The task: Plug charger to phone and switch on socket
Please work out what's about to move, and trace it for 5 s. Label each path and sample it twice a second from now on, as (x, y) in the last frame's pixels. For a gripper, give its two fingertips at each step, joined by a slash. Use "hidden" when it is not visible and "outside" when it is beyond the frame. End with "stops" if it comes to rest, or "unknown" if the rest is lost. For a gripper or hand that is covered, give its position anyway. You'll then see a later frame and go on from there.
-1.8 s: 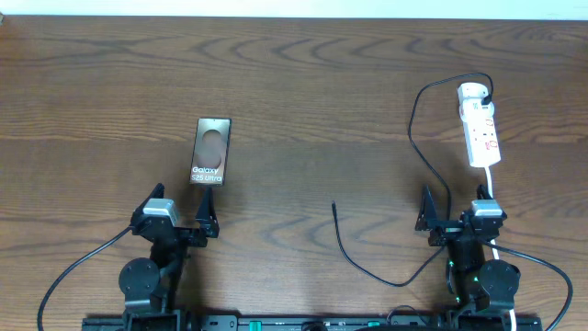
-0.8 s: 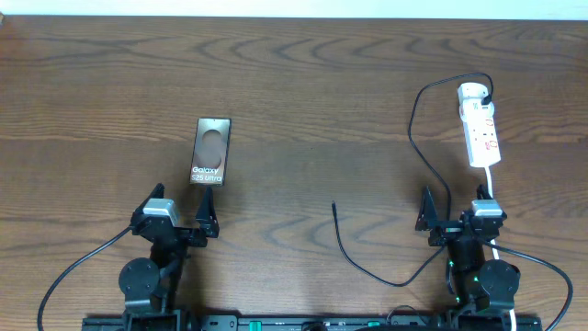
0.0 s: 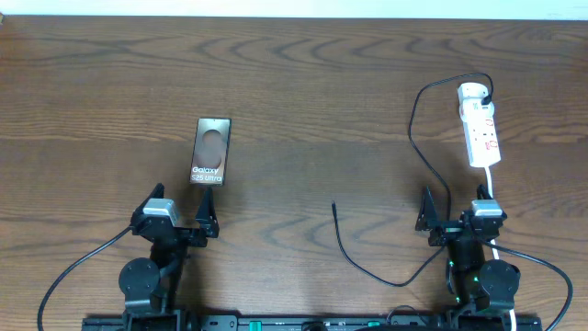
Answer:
robot's left gripper: (166, 188)/(211, 192) (165, 188)/(211, 192) (136, 147)/(190, 150) (141, 103)/(193, 98) (162, 122)/(207, 115) (170, 129)/(212, 125) (178, 128)/(219, 128) (183, 136)/(222, 136) (191, 142)/(228, 142) (192, 140)/(229, 139) (202, 143)/(239, 143)

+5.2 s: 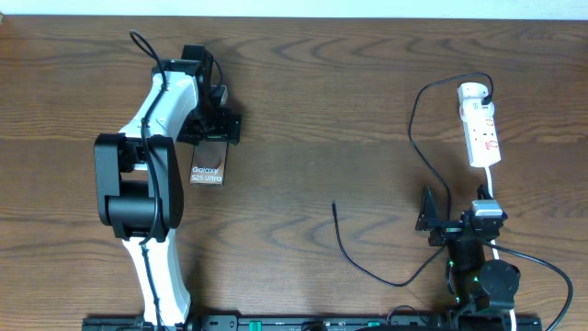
Galaxy smartphone: (210, 151) (210, 151) (210, 151) (210, 151) (210, 151) (210, 151) (210, 151) (210, 151) (210, 151) (209, 144) (203, 105)
robot's left gripper: (202, 141)/(239, 142) (197, 140)/(234, 141) (197, 140)/(234, 142) (197, 147)/(234, 148) (196, 146)/(233, 148) (196, 146)/(233, 148) (198, 145)/(230, 147) (199, 145)/(228, 147) (199, 145)/(228, 147) (199, 145)/(228, 147) (185, 90)/(221, 91)

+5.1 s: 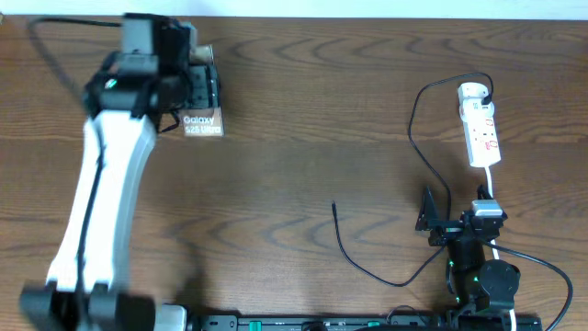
Galaxy smartphone: (201, 91) (215, 89) (225, 85) (220, 69) (216, 70) (186, 130) (189, 156) (191, 158) (194, 154) (202, 149) (212, 138)
robot's left gripper: (184, 81)/(222, 80) (193, 103)/(224, 84) (219, 94)/(217, 49) (225, 92)/(213, 41) (216, 84)/(207, 37) (170, 137)/(185, 100) (167, 162)/(187, 129) (169, 164)/(190, 132) (172, 165)/(189, 131) (193, 164)/(196, 127) (207, 156)/(208, 120)
robot's right gripper: (427, 188)/(477, 187) (427, 188)/(477, 187) (427, 188)/(477, 187) (427, 188)/(477, 187) (427, 188)/(477, 187) (427, 187)/(478, 187) (438, 175)/(495, 170) (418, 107)/(466, 102) (364, 88)/(379, 104) (300, 103)/(310, 107) (274, 113)/(283, 114)

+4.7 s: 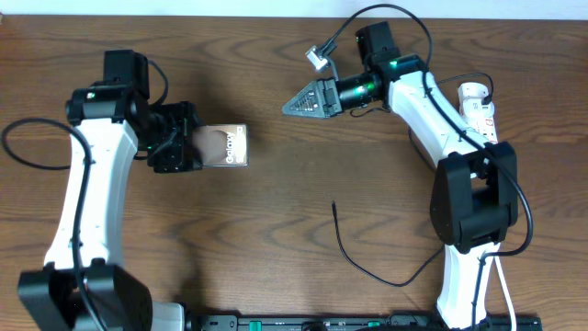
Galaxy smartphone: (206, 146) (216, 133) (226, 123) (233, 122) (239, 122) (240, 121) (239, 121) (239, 119) (240, 116) stops
robot's left gripper: (200, 162)/(201, 125) (212, 149)/(212, 112) (222, 138)/(217, 102) (229, 137)/(221, 102) (237, 139)/(229, 104) (235, 139)/(227, 104) (234, 139)/(225, 104) (235, 137)/(225, 103) (237, 134)/(227, 99) stops
robot's right gripper: (284, 109)/(293, 110) (266, 105)/(277, 111) (246, 98)/(259, 110) (244, 97)/(259, 108) (228, 108)/(247, 116) (229, 107)/(247, 115) (234, 105)/(249, 112) (231, 109)/(244, 115) (231, 108)/(243, 114) (234, 109)/(240, 112) (236, 108)/(239, 110)

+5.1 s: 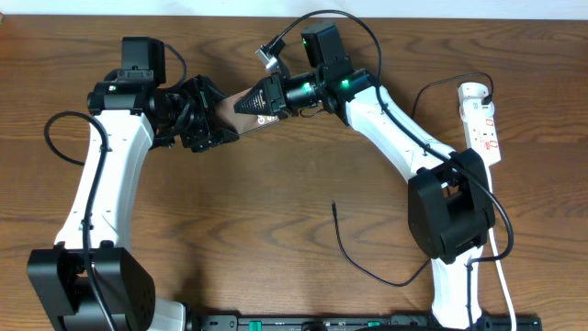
Galaxy smartphone: (241, 113) (240, 112) (239, 112) (239, 112) (239, 111) (242, 108) (252, 93) (267, 59) (239, 45) (224, 38) (223, 34)
robot's left gripper: (237, 133)/(228, 98) (237, 133)/(228, 98) (237, 133)/(228, 97) (237, 135)/(227, 95) (238, 136)/(229, 93) (242, 120)/(235, 74) (234, 101)/(230, 50) (212, 100)/(227, 59) (196, 84)/(213, 44) (201, 57)/(207, 12) (199, 43)/(201, 0)
robot's right gripper: (236, 108)/(239, 110) (238, 109)/(239, 109) (238, 109)/(239, 109) (238, 109)/(239, 109) (237, 110)/(238, 110) (245, 101)/(245, 101) (258, 85)/(258, 86) (274, 54)/(275, 54) (244, 37)/(244, 39) (232, 36)/(232, 37) (233, 32)/(233, 33)

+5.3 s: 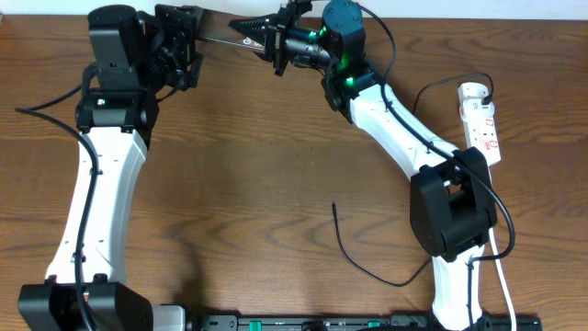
Galaxy smartphone: (223, 29) (209, 35) (206, 36) (204, 36) (200, 36) (200, 36) (203, 38) (203, 39) (180, 43) (152, 52) (181, 66)
robot's left gripper: (201, 47)/(202, 7) (201, 40)/(201, 6) (202, 30)/(202, 18) (202, 28)/(202, 20) (201, 24)/(201, 22) (201, 24)/(201, 22) (201, 25)/(201, 23) (201, 27)/(201, 25) (147, 27)/(147, 26) (154, 37)/(154, 36) (209, 56)/(209, 55)
robot's right gripper: (232, 27)/(232, 28) (218, 32)/(218, 33) (216, 33)/(216, 34) (212, 35)/(212, 36) (211, 35)/(211, 36) (211, 35)/(211, 36) (210, 31)/(210, 42) (207, 12)/(208, 60) (221, 15)/(226, 56) (240, 86)/(264, 109) (295, 110)/(339, 114)

